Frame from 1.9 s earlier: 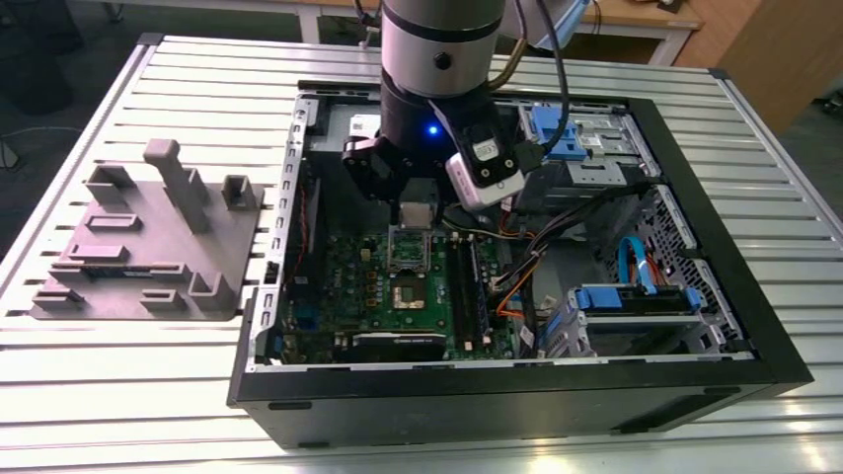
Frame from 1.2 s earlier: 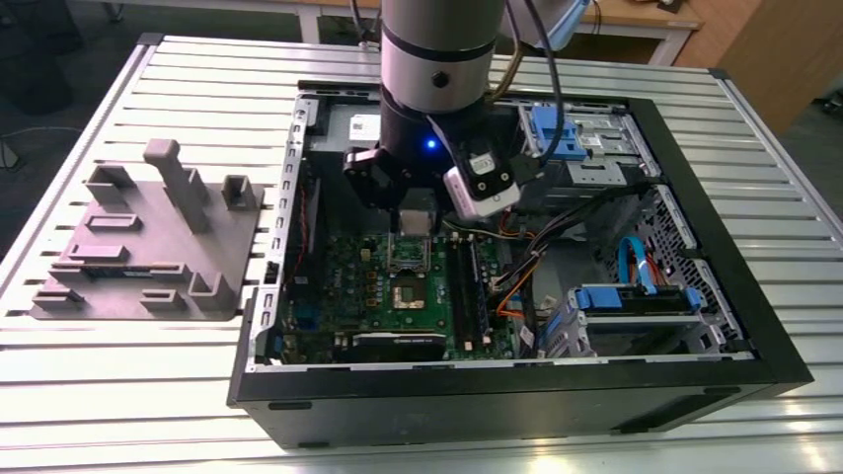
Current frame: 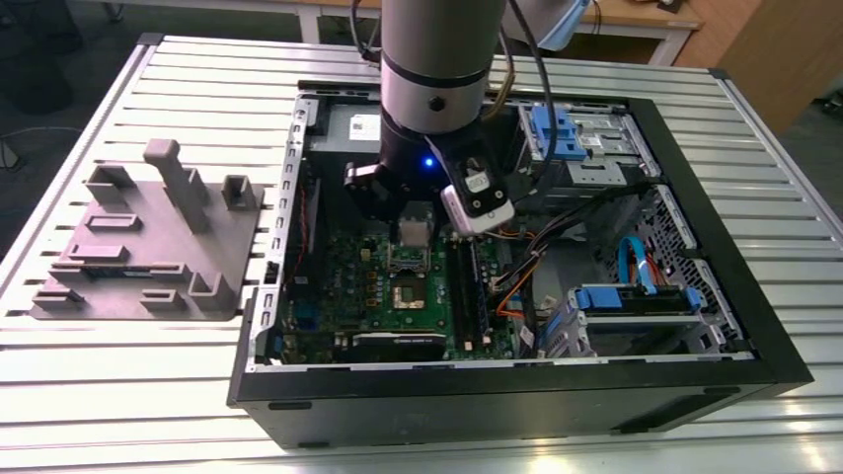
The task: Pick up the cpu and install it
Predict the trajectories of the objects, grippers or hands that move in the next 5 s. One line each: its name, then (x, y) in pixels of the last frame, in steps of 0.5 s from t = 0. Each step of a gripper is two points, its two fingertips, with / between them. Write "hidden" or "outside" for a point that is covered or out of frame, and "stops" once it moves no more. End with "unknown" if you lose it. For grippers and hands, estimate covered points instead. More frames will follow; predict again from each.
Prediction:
square silver CPU: (414, 233) (414, 240) (413, 246) (413, 250) (412, 255) (412, 255) (412, 257) (412, 260) stops
gripper: (435, 239)/(400, 239) (435, 245)/(400, 245) (434, 252)/(400, 252) (434, 256)/(400, 256) (434, 260)/(400, 260) (434, 261)/(400, 261) (434, 261)/(400, 261) (433, 265)/(400, 265) stops

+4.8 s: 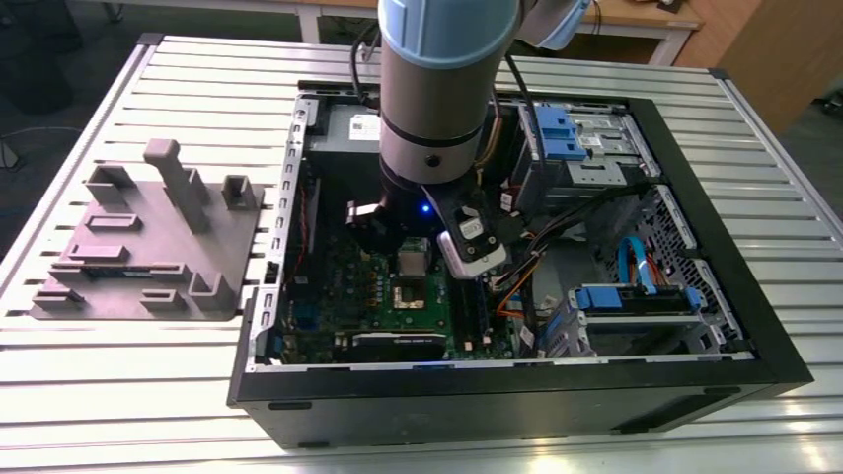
square silver CPU: (411, 263) (411, 265) (411, 267) (410, 274) (409, 279) (408, 283) stops
gripper: (433, 269)/(399, 269) (433, 269)/(399, 269) (431, 272)/(399, 272) (429, 278)/(397, 278) (429, 285)/(396, 285) (428, 287)/(396, 287) (428, 290)/(396, 290) stops

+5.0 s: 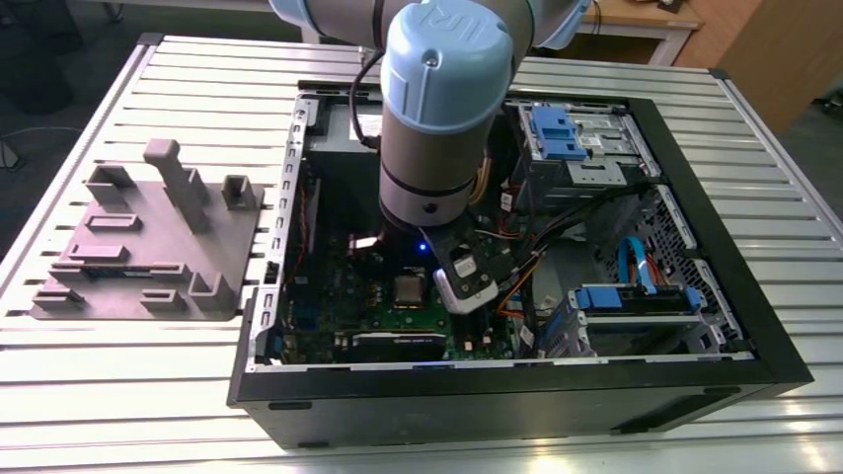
gripper: (428, 293)/(396, 293) (428, 294)/(397, 294) (428, 296)/(397, 296) (428, 296)/(397, 296) (431, 296)/(394, 296) (431, 295)/(394, 295) (432, 291)/(394, 291) (432, 286)/(395, 286) (425, 286)/(401, 286) (415, 286)/(412, 286) (413, 286)/(413, 286)

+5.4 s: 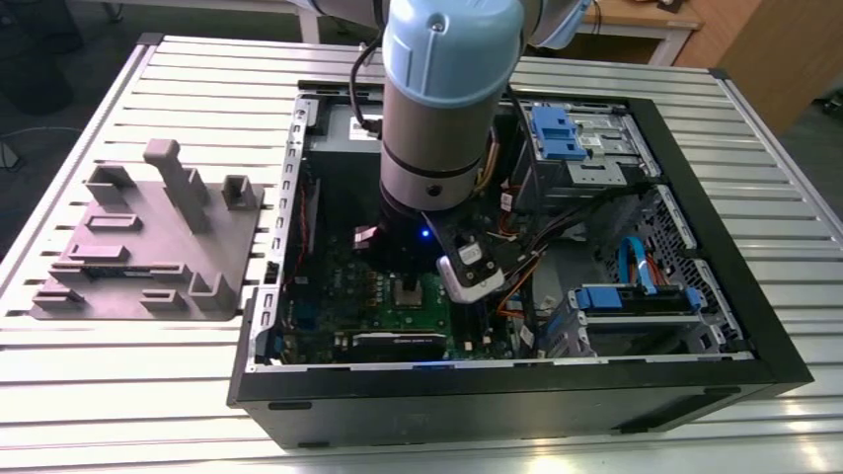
gripper: (413, 286)/(413, 286) (414, 285)/(413, 285) (414, 284)/(413, 284) (414, 283)/(414, 283) (414, 281)/(414, 281) (414, 278)/(414, 278) (415, 272)/(415, 272) (416, 263)/(416, 263) stops

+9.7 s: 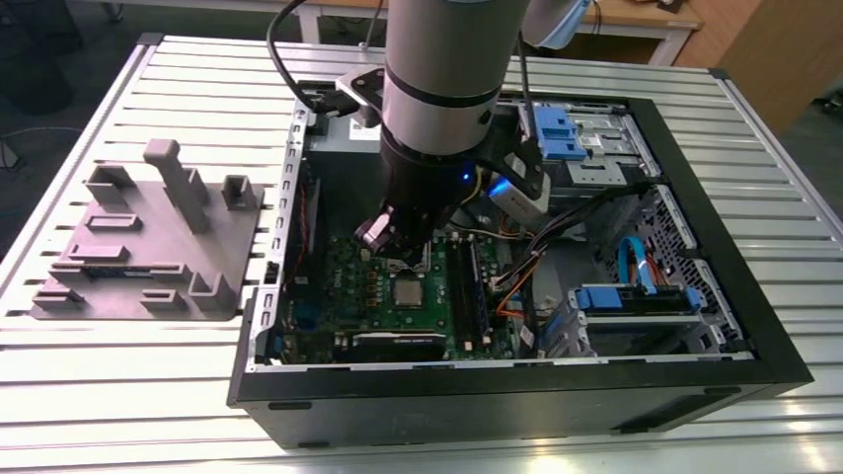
gripper: (413, 262)/(413, 262) (413, 262)/(413, 262) (421, 261)/(421, 261) (431, 261)/(431, 261) stops

